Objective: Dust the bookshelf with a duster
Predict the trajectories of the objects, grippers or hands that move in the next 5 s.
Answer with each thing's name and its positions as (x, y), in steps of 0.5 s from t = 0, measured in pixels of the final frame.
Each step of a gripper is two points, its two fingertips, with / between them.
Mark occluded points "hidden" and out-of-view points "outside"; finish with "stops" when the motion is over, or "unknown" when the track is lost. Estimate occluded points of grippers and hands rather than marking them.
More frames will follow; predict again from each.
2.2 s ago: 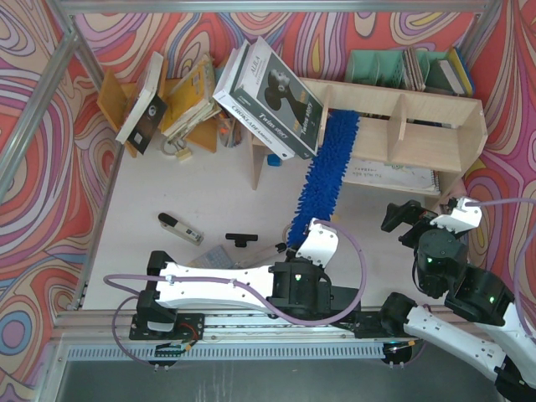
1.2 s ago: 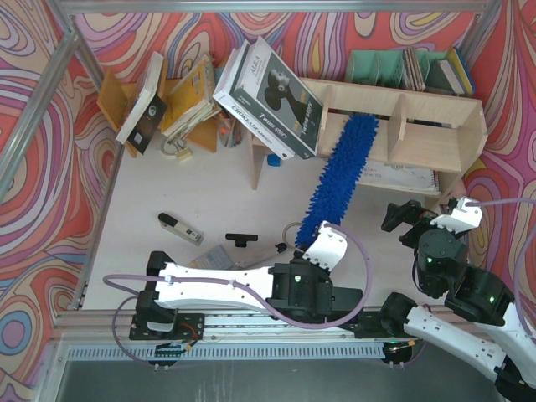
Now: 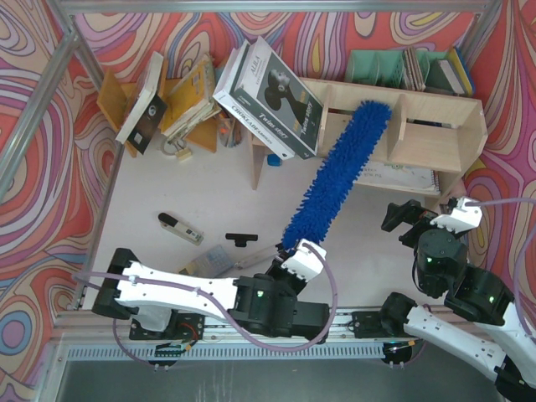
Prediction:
blue fluffy duster: (333, 180) (371, 167) (385, 186) (395, 201) (398, 193) (406, 187) (407, 184) (408, 180) (409, 193) (406, 200) (406, 191)
robot's left gripper: (281, 263)/(290, 268) (295, 252)/(304, 259) (327, 264)/(335, 271) (327, 267)/(333, 274) (333, 255)/(340, 261) (342, 256)/(349, 263) (348, 245)/(355, 252) (346, 247)/(354, 254) (346, 264)/(353, 271) (339, 272)/(346, 280) (347, 266)/(356, 273)
robot's right gripper: (393, 205)/(425, 217) (401, 202)/(433, 216) (410, 190)/(442, 206) (407, 187)/(440, 203) (415, 182)/(447, 200) (447, 186)/(474, 208) (444, 187)/(470, 209) (442, 188)/(468, 211) (440, 189)/(465, 212) (439, 191)/(464, 214) (436, 194)/(461, 217)

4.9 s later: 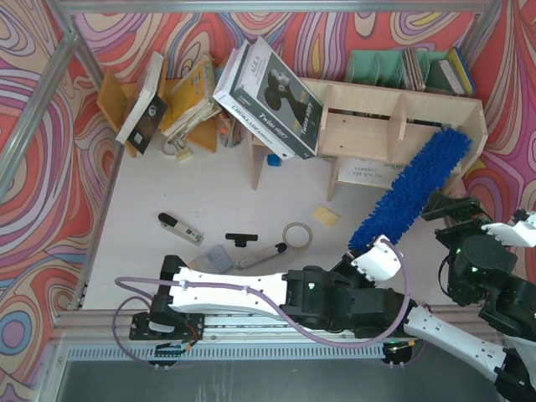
blue fluffy duster: (408, 193) (394, 183) (392, 182) (395, 181) (395, 182) (395, 184) (396, 181) stops
robot's left gripper: (346, 267)/(354, 274) (346, 257)/(354, 263) (344, 259)/(353, 265) (351, 250)/(359, 256) (354, 249)/(362, 254) (368, 250)/(377, 256) (364, 249)/(373, 254) (356, 243)/(365, 249) (353, 246)/(362, 251) stops
robot's right gripper: (436, 192)/(461, 215) (436, 203)/(460, 226) (436, 210)/(459, 232) (437, 211)/(460, 233) (437, 211)/(460, 233) (436, 211)/(459, 233) (441, 213)/(462, 235) (440, 213)/(462, 235) (402, 201)/(426, 219) (389, 200)/(412, 220) (380, 209)/(401, 226)

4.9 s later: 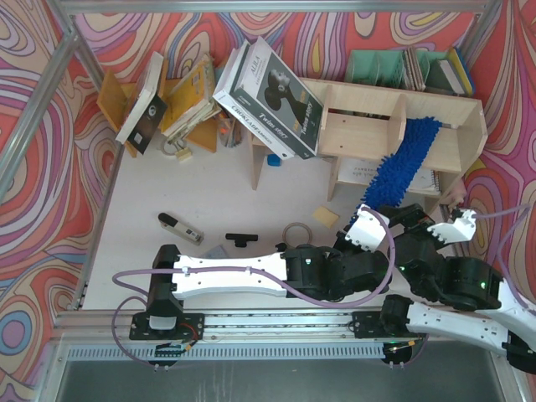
blue fluffy duster: (394, 178) (395, 178) (396, 178) (398, 176) (401, 173) (404, 173) (411, 171) (405, 174) (402, 174) (399, 170) (402, 177)
robot's left gripper: (351, 248)/(360, 253) (353, 249)/(362, 254) (353, 250)/(362, 255) (354, 251)/(364, 256) (354, 242)/(367, 249) (356, 245)/(365, 250) (364, 245)/(373, 250) (362, 247)/(371, 252) (359, 251)/(368, 256) (356, 248)/(365, 252) (362, 253)/(371, 258)
robot's right gripper: (383, 207)/(405, 225) (378, 213)/(384, 220) (380, 215)/(382, 218) (381, 215)/(382, 218) (378, 218)/(379, 220) (379, 217)/(383, 225) (422, 197)/(436, 215) (434, 206)/(453, 223) (431, 211)/(452, 228) stops

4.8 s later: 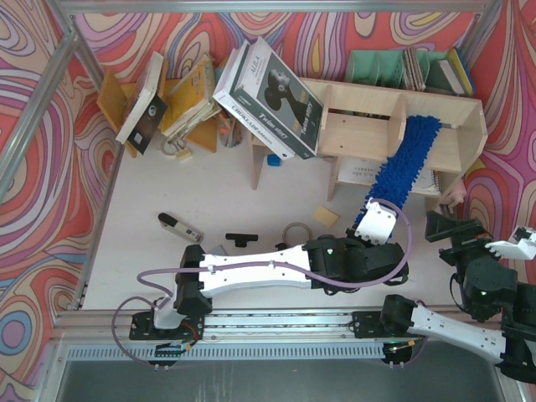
blue fluffy duster: (398, 176) (410, 178) (407, 177) (413, 168) (420, 171) (419, 176) (424, 168) (425, 176) (415, 206) (409, 229) (407, 235)
robot's left gripper: (357, 251)/(366, 256) (372, 256)/(381, 261) (353, 251)/(362, 255) (365, 243)/(374, 249) (369, 241)/(378, 246) (366, 253)/(374, 259) (372, 234)/(380, 240) (365, 249)/(373, 255) (348, 270)/(355, 277) (330, 286)/(336, 294) (328, 277)/(333, 286)

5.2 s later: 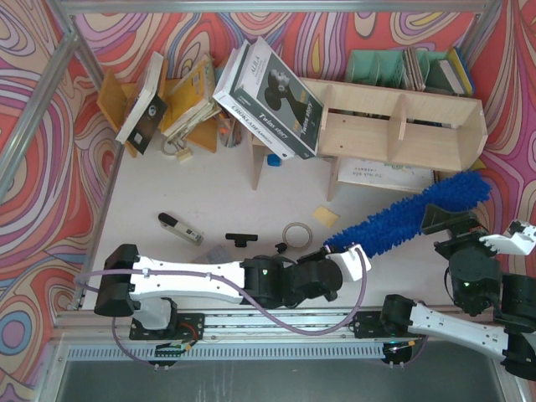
blue fluffy duster: (404, 218) (406, 208) (393, 227) (400, 215) (394, 221) (378, 228) (358, 212) (328, 207) (318, 203) (338, 196) (356, 188)
robot's left gripper: (327, 255)/(331, 264) (330, 234)/(333, 243) (326, 244)/(328, 252) (329, 228)/(332, 236) (327, 248)/(329, 255) (324, 250)/(326, 258) (295, 246)/(299, 254) (264, 248)/(269, 255) (251, 250)/(257, 256) (284, 240)/(290, 247) (322, 229)/(329, 235)
robot's right gripper: (431, 206)/(453, 224) (435, 208)/(456, 227) (436, 208)/(457, 227) (436, 208)/(457, 227) (436, 208)/(457, 227) (437, 208)/(457, 227) (437, 208)/(457, 227) (436, 208)/(456, 227) (433, 208)/(455, 227) (432, 208)/(453, 227) (420, 209)/(442, 227)

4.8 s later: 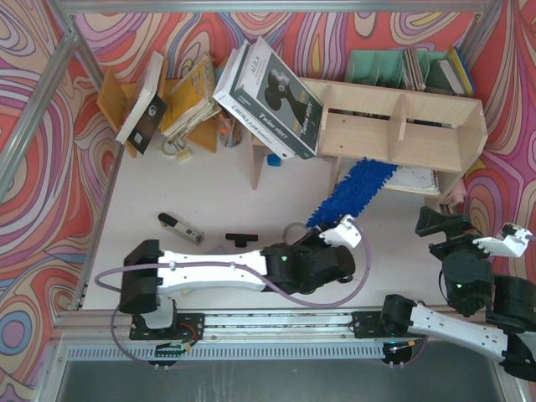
blue fluffy duster: (355, 190) (358, 184) (360, 179) (354, 178) (361, 169) (400, 181) (408, 186) (393, 191) (362, 189) (350, 186) (344, 187)
robot's left gripper: (311, 233)/(318, 239) (328, 225)/(335, 230) (328, 227)/(335, 232) (326, 228)/(335, 232) (334, 226)/(343, 229) (363, 242)/(370, 248) (362, 244)/(369, 250) (346, 251)/(353, 256) (315, 245)/(323, 249) (314, 247)/(322, 251) (317, 251)/(324, 256)

